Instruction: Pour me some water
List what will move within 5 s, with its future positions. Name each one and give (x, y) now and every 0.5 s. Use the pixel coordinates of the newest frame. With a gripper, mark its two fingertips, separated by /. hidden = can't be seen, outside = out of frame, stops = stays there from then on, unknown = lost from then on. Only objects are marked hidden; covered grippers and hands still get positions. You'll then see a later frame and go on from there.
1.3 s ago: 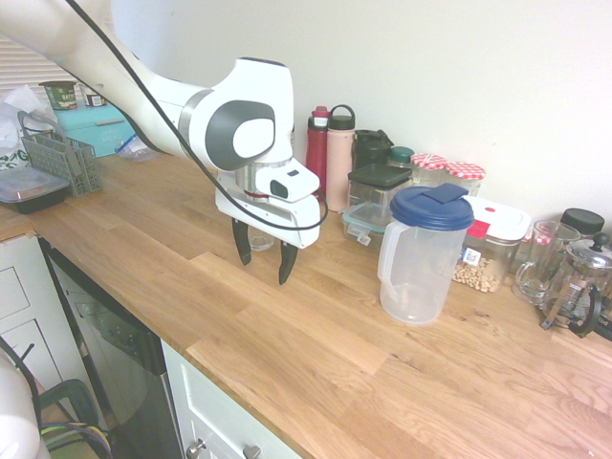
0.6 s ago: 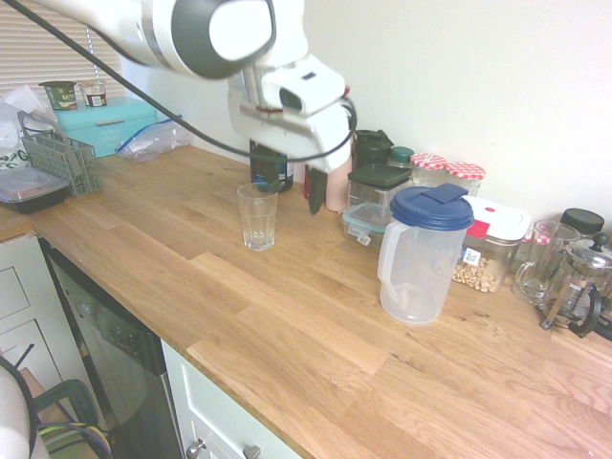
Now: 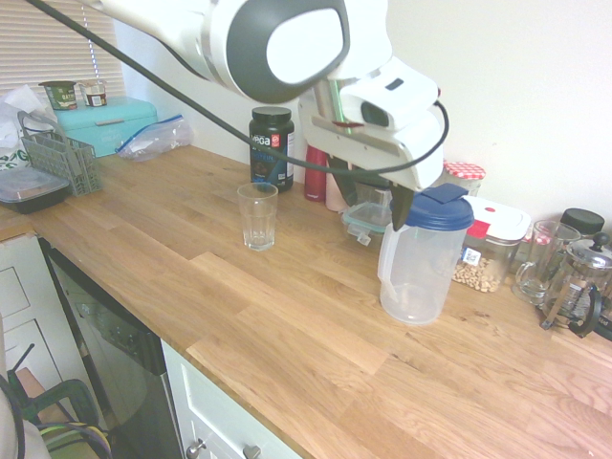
clear plastic pitcher with blue lid: (424, 254) (424, 254) (424, 254) (421, 253) (386, 233) (352, 213) (316, 198) (276, 200) (261, 202) (282, 204) (293, 202)
gripper: (394, 218)/(351, 196) (403, 252)/(363, 230) (408, 252)/(373, 233) (401, 248)/(381, 238) (393, 244)/(388, 241) (389, 230)/(385, 228) (296, 181)/(291, 181) (256, 177)/(251, 177) (282, 169)/(278, 170) (295, 166)/(291, 167) (293, 160)/(290, 161)

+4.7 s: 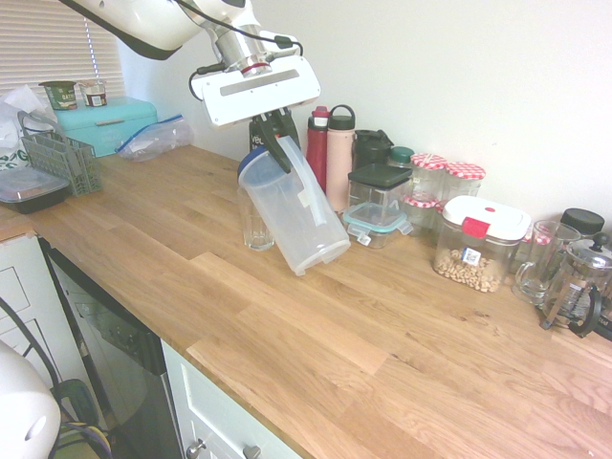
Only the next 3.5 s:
clear plastic pitcher with blue lid: (292, 206) (294, 199) (295, 193) (281, 153) (334, 161) (382, 215) (409, 258) (408, 269)
gripper: (295, 160)/(292, 162) (291, 153)/(288, 154) (293, 146)/(290, 148) (285, 103)/(280, 104) (346, 133)/(341, 134) (379, 220)/(374, 220) (400, 253)/(396, 252) (397, 269)/(392, 267)

